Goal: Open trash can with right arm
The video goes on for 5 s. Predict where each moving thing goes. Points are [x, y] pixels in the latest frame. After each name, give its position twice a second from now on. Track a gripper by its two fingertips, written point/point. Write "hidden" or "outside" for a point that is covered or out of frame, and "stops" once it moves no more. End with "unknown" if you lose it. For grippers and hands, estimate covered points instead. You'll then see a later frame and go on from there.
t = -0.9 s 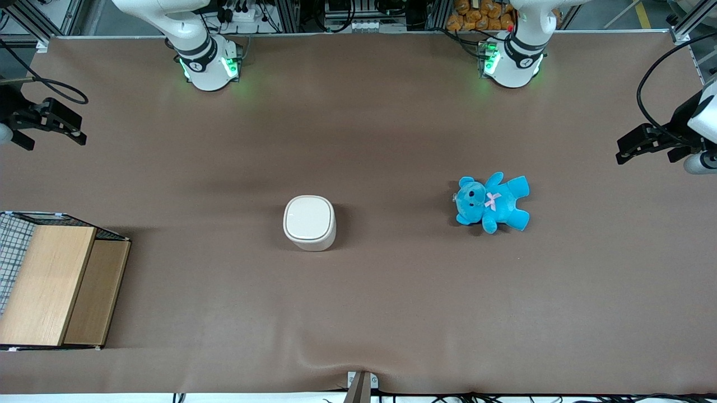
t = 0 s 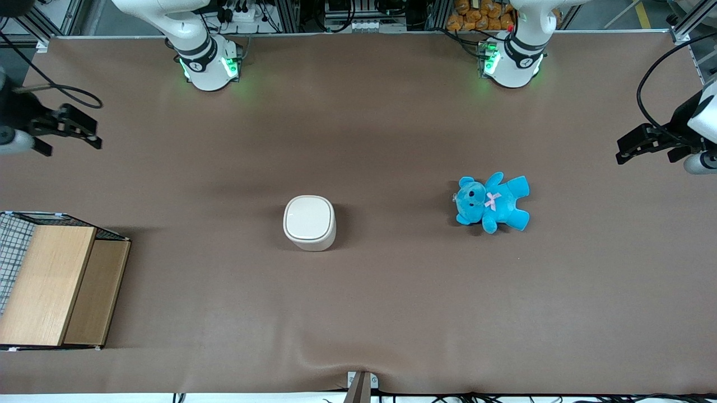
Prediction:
gripper: [54, 153]/[100, 146] [119, 171]/[163, 167] [180, 196]/[208, 193] [224, 214]/[246, 213] [269, 220]/[282, 220] [284, 224]/[289, 224] [285, 223]/[291, 223] [290, 221]/[293, 221] [291, 223]/[295, 223] [285, 223]/[298, 223] [264, 210]/[300, 210]

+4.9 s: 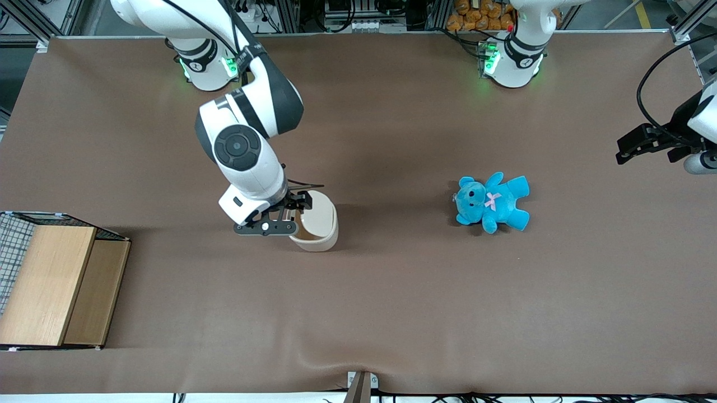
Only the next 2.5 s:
gripper: [266, 211]/[300, 210] [229, 202]/[268, 204] [145, 178]/[188, 178] [80, 165]/[126, 159] [49, 155]/[97, 149] [32, 150]/[80, 145]

